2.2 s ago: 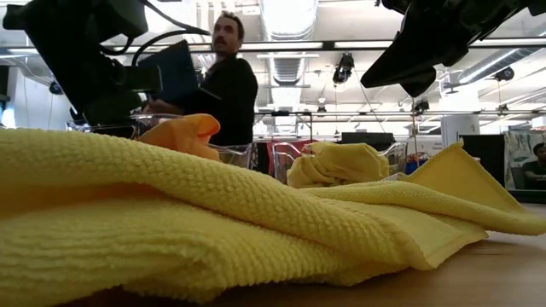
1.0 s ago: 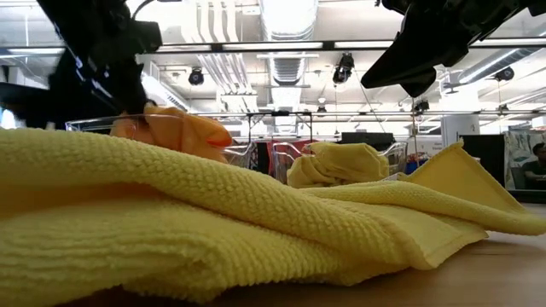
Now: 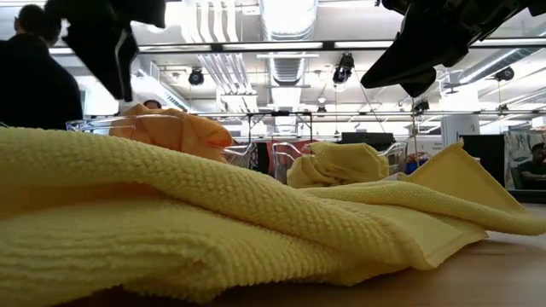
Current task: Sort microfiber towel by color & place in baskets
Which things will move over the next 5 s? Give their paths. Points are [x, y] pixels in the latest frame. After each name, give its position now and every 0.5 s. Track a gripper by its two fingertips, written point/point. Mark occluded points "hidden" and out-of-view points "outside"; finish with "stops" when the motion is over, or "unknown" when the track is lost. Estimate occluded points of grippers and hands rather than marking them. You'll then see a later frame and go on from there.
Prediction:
orange microfiber towel: [172, 135] [172, 136] [171, 140] [170, 146] stops
robot's left gripper: [127, 103]/[118, 103] [175, 95]/[166, 98] [163, 128]/[163, 129] [151, 156]/[151, 156] [149, 161]/[149, 161] [161, 131]/[160, 133] [166, 57]/[165, 57] [152, 14]/[144, 4] [155, 27]/[147, 18] stops
robot's right gripper: [369, 81]/[369, 81] [369, 81]/[369, 81] [367, 83]/[367, 83] [367, 83]/[367, 83] [367, 83]/[367, 83] [368, 83]/[367, 83] [368, 83]/[367, 83] [365, 74]/[365, 74] [408, 61]/[408, 61] [453, 60]/[453, 60] [496, 87]/[474, 104]

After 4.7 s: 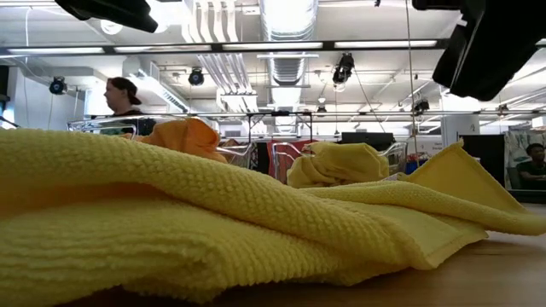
yellow microfiber towel: [230, 213] [230, 213] [230, 213] [252, 187] [273, 160] [335, 105] [332, 72] [330, 83] [326, 103] [316, 113] [312, 119]
robot's left gripper: [155, 28]/[149, 16] [155, 28]/[149, 16] [156, 38]/[152, 27] [161, 59]/[157, 52] [161, 57]/[156, 51] [161, 57]/[157, 51] [163, 59]/[158, 53] [166, 59]/[163, 54] [171, 61]/[168, 57] stops
robot's right gripper: [469, 83]/[467, 86] [484, 139]/[463, 144] [441, 200]/[436, 196] [422, 136]/[422, 136] outside outside outside outside outside [295, 13]/[295, 13] [301, 44]/[301, 44]

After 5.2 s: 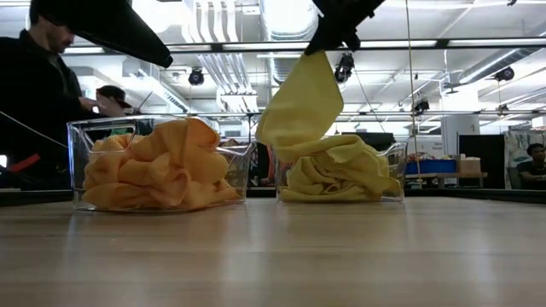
yellow microfiber towel: [312, 121] [321, 130] [325, 138] [329, 146] [329, 148] [330, 148] [330, 148] [330, 148] [333, 158] [334, 161] [334, 163]
robot's right gripper: [307, 53]/[307, 53] [333, 75]/[333, 75] [356, 101]/[356, 101] [355, 127]/[355, 127] [360, 139]/[360, 138] [358, 122]/[364, 120] [307, 93]/[314, 97] [308, 113]/[309, 114] [305, 153]/[305, 153] [304, 162]/[304, 162] [306, 166]/[306, 166]

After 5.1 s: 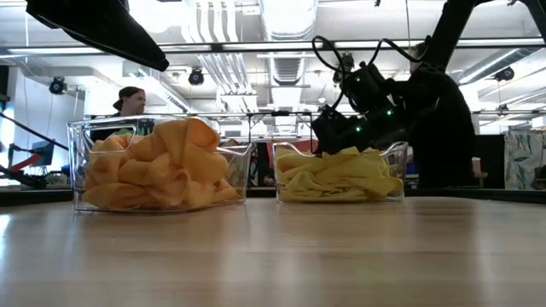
robot's right gripper: [307, 167]/[307, 167] [311, 171]/[311, 171] [309, 167]/[309, 167] [315, 143]/[316, 143] [324, 150]/[324, 150] [325, 174]/[325, 174] [325, 141]/[325, 141] [343, 117]/[343, 117] [352, 135]/[352, 135] [355, 153]/[355, 153] [350, 139]/[350, 139]

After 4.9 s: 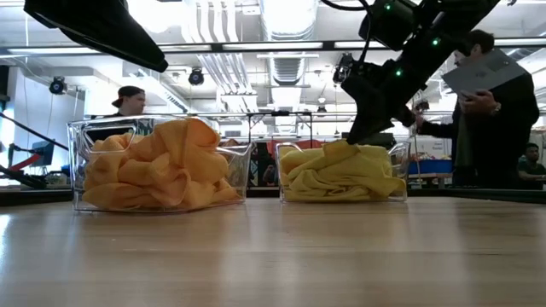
robot's right gripper: [351, 139]/[351, 139] [348, 135]/[348, 135] [349, 136]/[349, 136] [349, 136]/[349, 136] [351, 138]/[351, 138] [350, 139]/[350, 139] [348, 137]/[348, 137] [339, 141]/[339, 141] [334, 129]/[334, 129] [345, 135]/[345, 135] [348, 143]/[348, 143]

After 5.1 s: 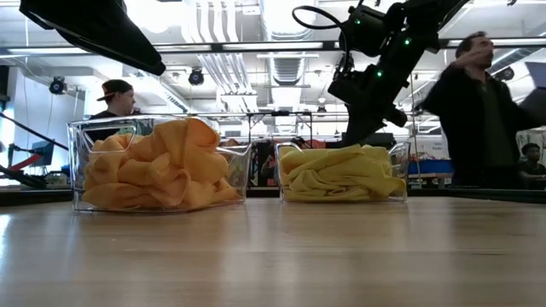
robot's left gripper: [162, 71]/[158, 65] [162, 72]/[158, 65] [162, 72]/[158, 66] [162, 72]/[159, 66] [162, 72]/[159, 66] [162, 72]/[158, 65] [157, 63]/[152, 54] outside [139, 11]/[138, 11] [136, 46]/[136, 46] [142, 104]/[142, 104]
robot's right gripper: [348, 143]/[348, 143] [350, 149]/[350, 150] [347, 148]/[347, 148] [347, 148]/[347, 148] [351, 153]/[351, 153] [347, 151]/[348, 151] [333, 131]/[333, 131] [327, 107]/[327, 107] [344, 87]/[344, 87] [366, 78]/[366, 78] [359, 72]/[359, 72]

